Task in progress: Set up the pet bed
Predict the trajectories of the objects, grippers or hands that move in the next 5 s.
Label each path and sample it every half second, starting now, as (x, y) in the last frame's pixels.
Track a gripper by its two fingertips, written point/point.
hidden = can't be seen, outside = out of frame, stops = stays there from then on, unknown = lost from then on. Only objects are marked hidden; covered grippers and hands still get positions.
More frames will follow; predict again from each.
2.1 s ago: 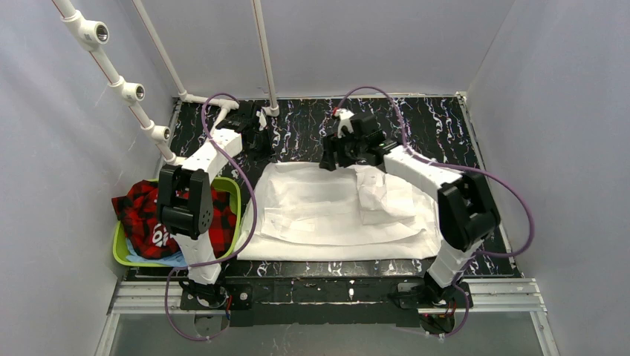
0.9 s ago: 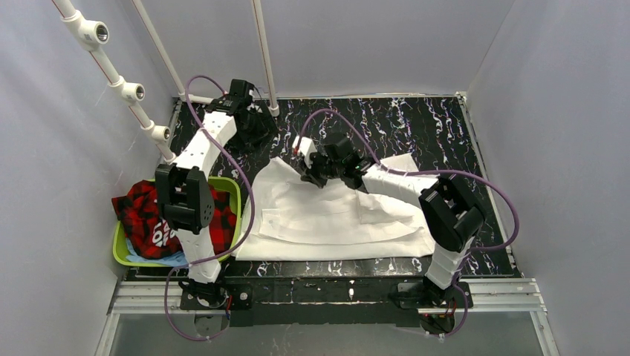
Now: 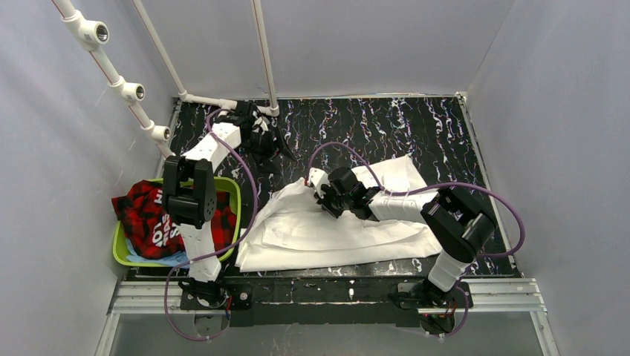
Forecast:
white long-sleeved shirt: (344, 219) (343, 219) (342, 217) (341, 211) (341, 210) (341, 208) (347, 193) (348, 186) (348, 188) (344, 199) (341, 208)
robot's left gripper: (280, 172)/(296, 163) (301, 179)/(306, 176) (293, 168)/(294, 168) (268, 148)/(269, 148) (259, 154)/(260, 154) (261, 147)/(262, 147) (256, 145)/(257, 144) (257, 139)/(258, 139) (260, 137)/(261, 137) (261, 159)/(262, 158) (253, 167)/(254, 167)
robot's right gripper: (323, 206)/(323, 206) (322, 205)/(322, 205) (320, 195)/(320, 195) (329, 156)/(353, 150) (365, 189)/(384, 186) (383, 174)/(383, 174) (398, 84)/(398, 84) (410, 47)/(410, 47) (415, 55)/(415, 55) (417, 132)/(417, 132) (432, 193)/(432, 193)

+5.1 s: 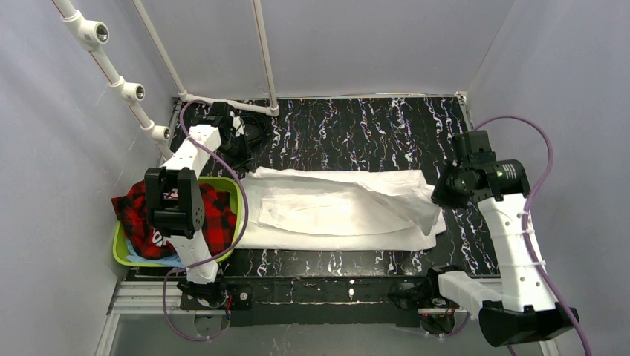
white long-sleeved shirt: (341, 209) (341, 210) (342, 212) (342, 212) (348, 210) (354, 206) stops
robot's left gripper: (250, 172)/(253, 171) (243, 167)/(256, 163) (269, 168)/(278, 163) (262, 182)/(269, 179) (237, 174)/(254, 171) (259, 156)/(276, 151) (263, 160)/(280, 155) (261, 159)/(279, 154) (259, 148)/(279, 142) (241, 150)/(265, 142) (247, 158)/(273, 151)
robot's right gripper: (434, 202)/(434, 202) (410, 220)/(413, 222) (401, 193)/(417, 199) (403, 177)/(407, 179) (424, 173)/(427, 174) (426, 163)/(443, 168) (421, 214)/(431, 218) (418, 187)/(418, 187) (373, 136)/(373, 136) (319, 171)/(319, 171) (325, 176)/(341, 169)

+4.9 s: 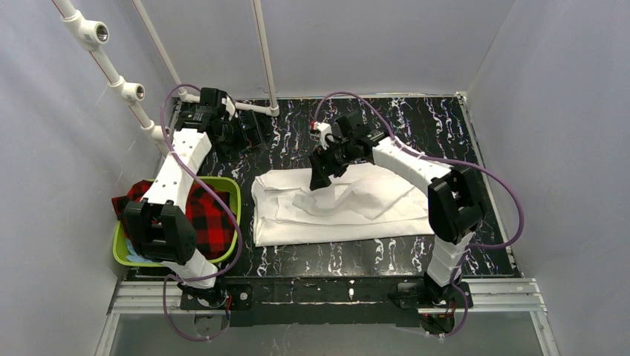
robot's left gripper: (239, 157)/(266, 150) (279, 170)/(296, 164) (299, 187)/(312, 184) (309, 187)/(310, 186) (294, 171)/(295, 171) (274, 175)/(275, 175) (261, 172)/(286, 168) (294, 174)/(304, 171) (290, 193)/(300, 191) (277, 190)/(294, 188) (273, 172)/(293, 170)
robot's right gripper: (310, 187)/(323, 175) (353, 172)/(359, 172) (377, 194)/(387, 196) (376, 195)/(387, 197) (376, 194)/(392, 195) (374, 190)/(389, 190) (372, 187)/(387, 188) (373, 184)/(387, 185) (367, 202)/(373, 203) (379, 184)/(397, 187) (408, 177)/(423, 184)

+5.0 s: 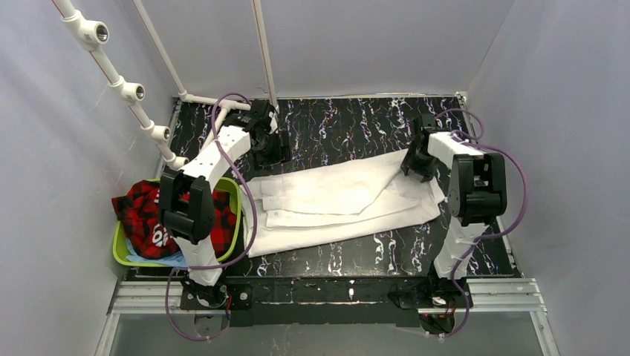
white long-sleeved shirt: (345, 202) (353, 181) (355, 180) (354, 182) (349, 195) (349, 196) (346, 193) (348, 187) (348, 187) (355, 191) (356, 192)
robot's left gripper: (271, 171)/(291, 170) (263, 174)/(284, 171) (254, 179)/(275, 173) (252, 180)/(273, 174) (257, 179)/(277, 173) (256, 190)/(278, 184) (255, 191)/(277, 185) (251, 190)/(274, 184) (249, 187)/(275, 181) (270, 202)/(292, 197) (288, 237)/(306, 234)
robot's right gripper: (407, 175)/(422, 181) (405, 127)/(419, 133) (352, 133)/(367, 137) (309, 194)/(313, 193) (313, 220)/(317, 217) (370, 159)/(395, 164) (367, 154)/(388, 156) (358, 144)/(379, 145) (315, 211)/(326, 209) (337, 229)/(348, 227) (335, 211)/(350, 211)

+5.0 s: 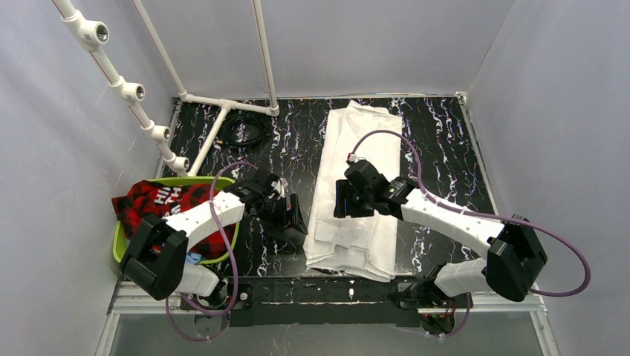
white long-sleeved shirt: (356, 192) (356, 192) (349, 189) (347, 187) (345, 187) (345, 187) (344, 187) (338, 184) stops
robot's left gripper: (287, 237)/(305, 234) (305, 241)/(318, 238) (312, 247)/(320, 245) (301, 254)/(315, 251) (301, 239)/(313, 237) (301, 241)/(311, 238) (302, 243)/(311, 241) (311, 248)/(313, 248) (318, 254)/(320, 253) (291, 252)/(307, 250) (286, 238)/(309, 232)
robot's right gripper: (335, 213)/(351, 213) (331, 217)/(342, 216) (329, 215)/(338, 215) (326, 212)/(335, 213) (325, 211)/(334, 212) (312, 189)/(320, 189) (308, 203)/(313, 203) (304, 200)/(309, 201) (303, 197)/(308, 198) (300, 191)/(314, 191) (370, 198)/(390, 204)

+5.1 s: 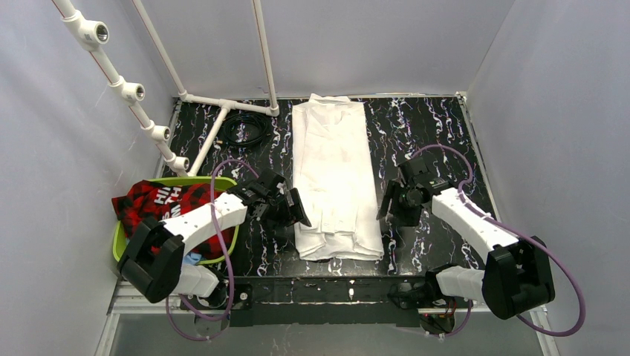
white long-sleeved shirt: (336, 181) (336, 181) (336, 181) (336, 181) (336, 182) (335, 182) (330, 158) (329, 143) stops
robot's left gripper: (287, 234)/(309, 227) (289, 242)/(305, 235) (297, 241)/(300, 240) (286, 237)/(307, 230) (295, 230)/(307, 225) (303, 235)/(304, 234) (302, 188)/(303, 187) (302, 164)/(303, 163) (287, 163)/(299, 148) (278, 156)/(288, 149) (292, 176)/(294, 175)
robot's right gripper: (378, 217)/(396, 223) (375, 244)/(384, 248) (370, 242)/(377, 246) (366, 235)/(382, 242) (369, 230)/(378, 233) (373, 235)/(373, 235) (364, 190)/(364, 190) (358, 162)/(358, 162) (356, 144)/(366, 156) (368, 132)/(380, 139) (349, 160)/(357, 162)

